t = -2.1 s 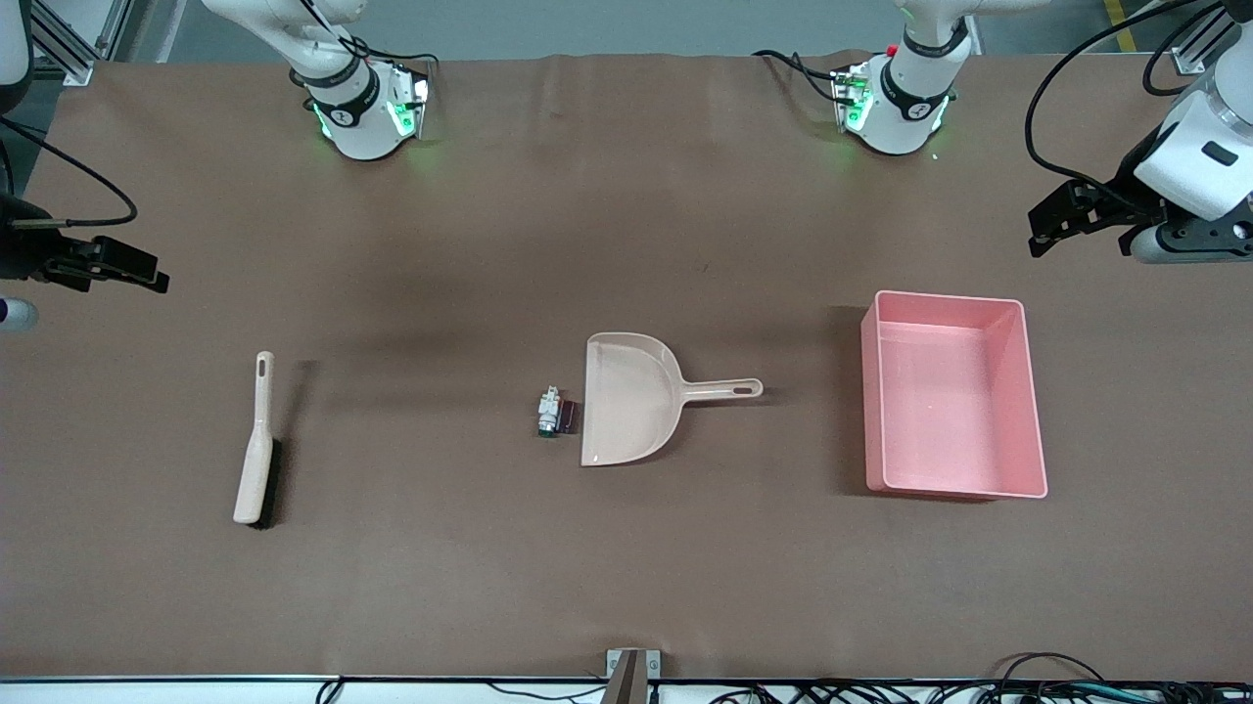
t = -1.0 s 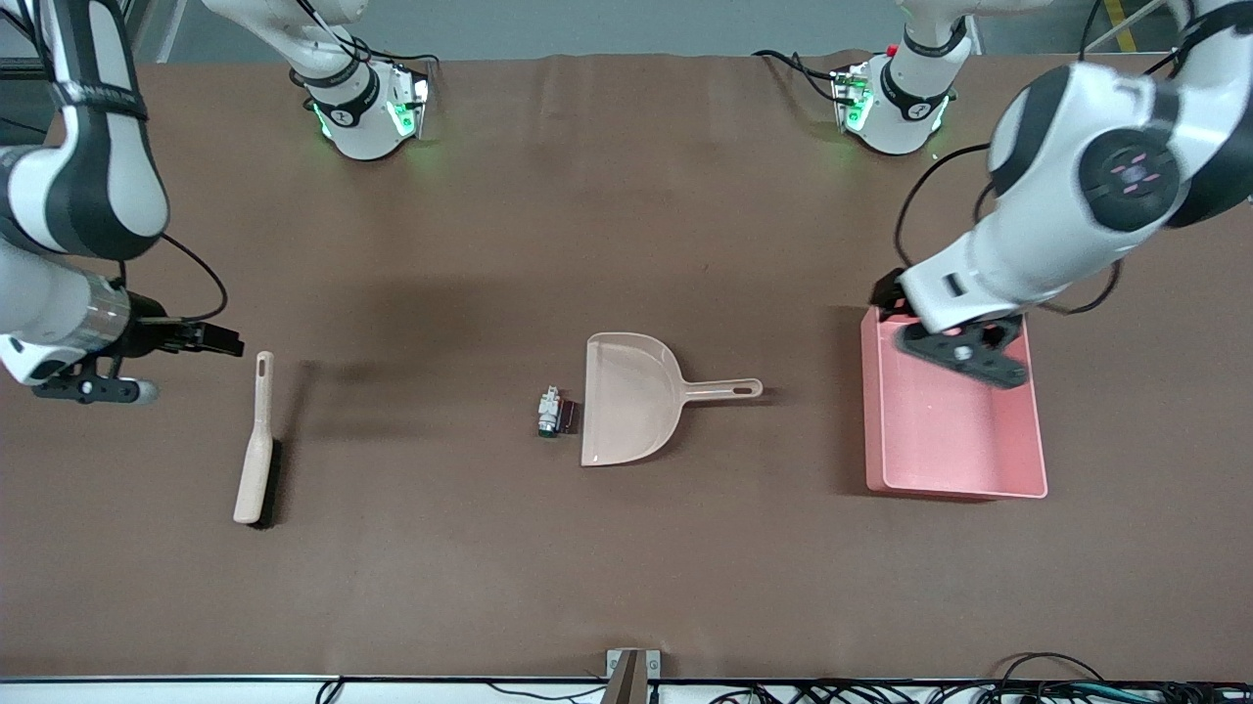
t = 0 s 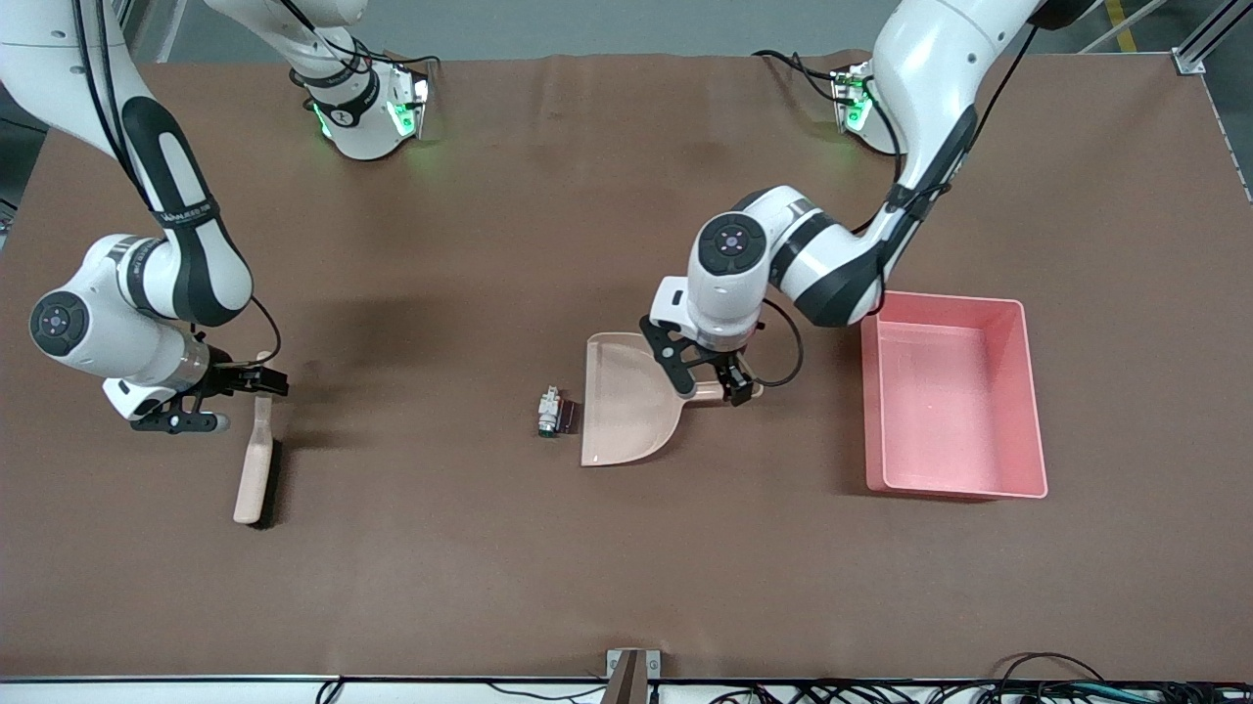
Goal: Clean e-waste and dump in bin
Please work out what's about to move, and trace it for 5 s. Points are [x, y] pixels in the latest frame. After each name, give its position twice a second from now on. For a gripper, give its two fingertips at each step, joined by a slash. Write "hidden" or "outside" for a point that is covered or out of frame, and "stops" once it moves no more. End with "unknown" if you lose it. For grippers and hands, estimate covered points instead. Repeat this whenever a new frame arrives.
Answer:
hand brush: [258, 454] [258, 454] [258, 454] [258, 454] [258, 454] [258, 454] [259, 454] [263, 454] [279, 457] [348, 448] [453, 417]
robot's left gripper: [701, 354]/[728, 397] [698, 361]/[710, 401] [696, 365]/[706, 404] [688, 366]/[697, 405] [695, 373]/[702, 411] [690, 375]/[697, 410] [691, 375]/[697, 410] [690, 379]/[696, 411] [691, 384]/[695, 408] stops
robot's right gripper: [232, 391]/[283, 391] [249, 393]/[283, 393] [257, 394]/[283, 394] [254, 397]/[278, 397] [256, 400]/[278, 400] [254, 406]/[274, 405] [260, 404]/[277, 404] [262, 405]/[276, 405] [278, 403]/[292, 403] [351, 399]/[365, 400] [476, 365]/[490, 367]

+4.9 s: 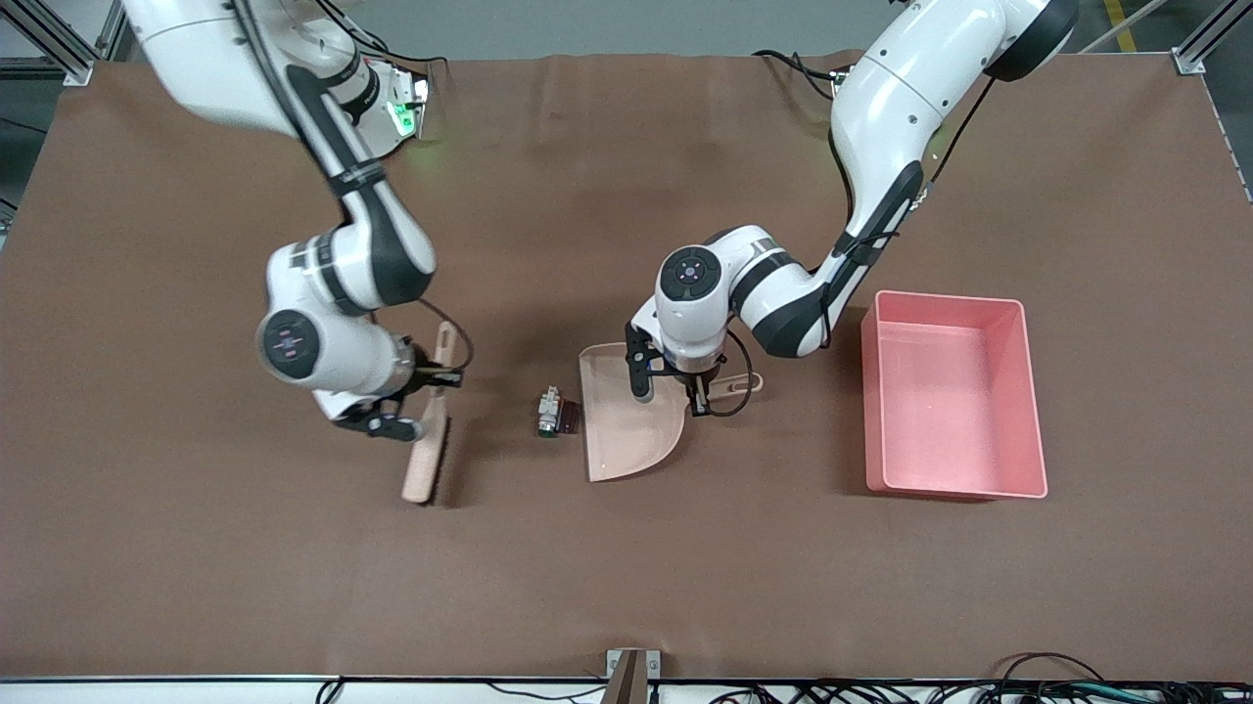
hand brush: [431, 426] [501, 395] [498, 383] [509, 383] [520, 383] [528, 387] [539, 385] [563, 383] [579, 378] [562, 386] [475, 397]
small circuit board: [550, 411] [550, 411] [550, 411] [550, 411] [550, 411] [551, 411] [559, 411] [579, 411] [607, 411] [619, 417] [641, 437]
dark brown capacitor: [570, 417] [570, 417] [570, 417] [570, 417] [570, 417] [570, 417] [577, 417] [609, 423] [641, 427] [656, 434] [682, 453]
robot's right gripper: [442, 375]/[457, 378] [504, 347]/[519, 348] [503, 336]/[517, 337] [515, 334]/[530, 336] [525, 335]/[539, 336] [533, 342]/[547, 344] [542, 340]/[556, 342] [567, 339]/[581, 341] [594, 333]/[608, 335] [575, 336]/[589, 338] [496, 356]/[510, 359]

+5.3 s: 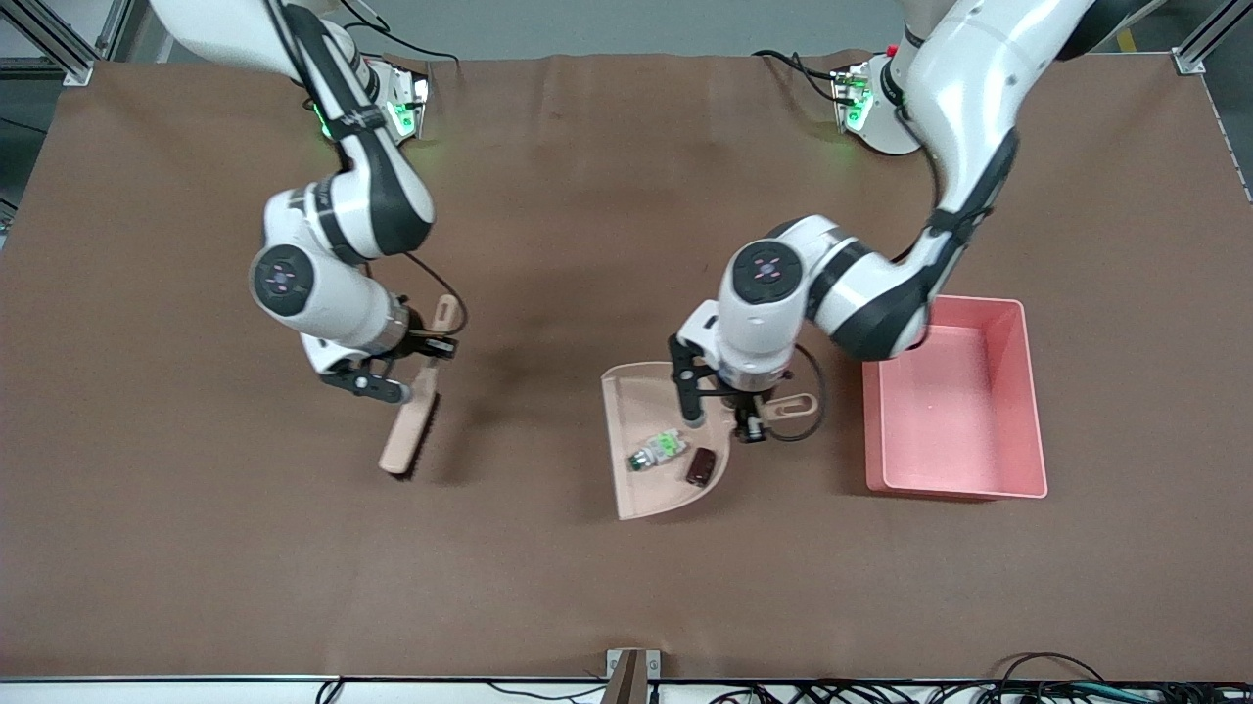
hand brush: [417, 401] [308, 360] [246, 356] [259, 361] [277, 367] stops
beige dustpan: [673, 436] [838, 438] [969, 431] [995, 424] [1017, 418] [1020, 421] [911, 420] [744, 404] [683, 384] stops
small circuit board: [656, 450] [817, 446] [941, 440] [927, 426] [906, 411] [894, 407] stops
dark brown capacitor: [701, 465] [869, 467] [994, 464] [967, 454] [932, 445] hidden hidden hidden hidden hidden hidden
robot's left gripper: [738, 415]/[743, 435] [899, 412]/[908, 432] [1037, 411]/[1046, 433] [1120, 401]/[1126, 422] [1106, 400]/[1110, 421] [1106, 405]/[1110, 427] [1004, 402]/[1012, 425] [798, 382]/[803, 402] [737, 365]/[739, 383] [732, 367]/[732, 385] [733, 363]/[734, 392]
robot's right gripper: [430, 349]/[445, 353] [321, 312]/[334, 316] [252, 305]/[266, 306] [287, 321]/[299, 323] [292, 324]/[310, 326] [266, 326]/[308, 330] [220, 331]/[270, 335] [111, 311]/[175, 314] [29, 287]/[109, 290] [42, 264]/[122, 263] [60, 250]/[138, 252]

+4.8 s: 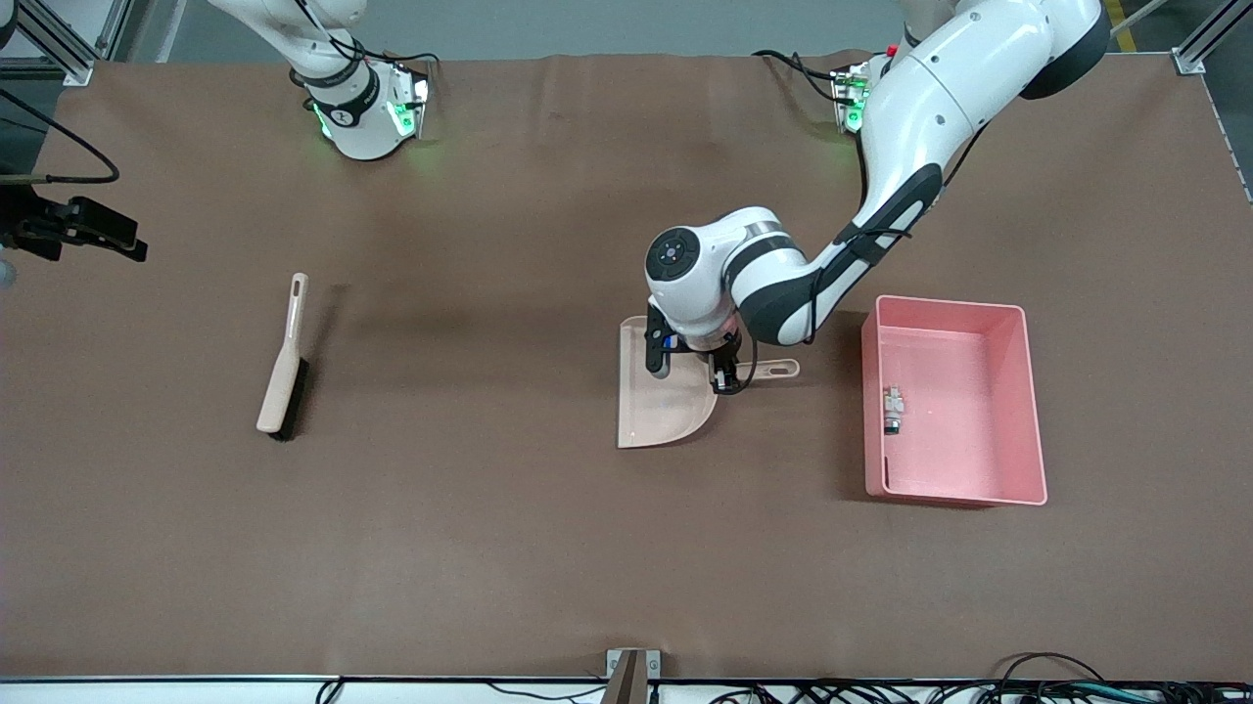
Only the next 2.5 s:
robot's left gripper: [733, 367]/[733, 386] [732, 365]/[740, 414] [768, 371]/[816, 415] [848, 359]/[926, 378] [945, 282]/[1028, 289] [990, 236]/[1069, 242]

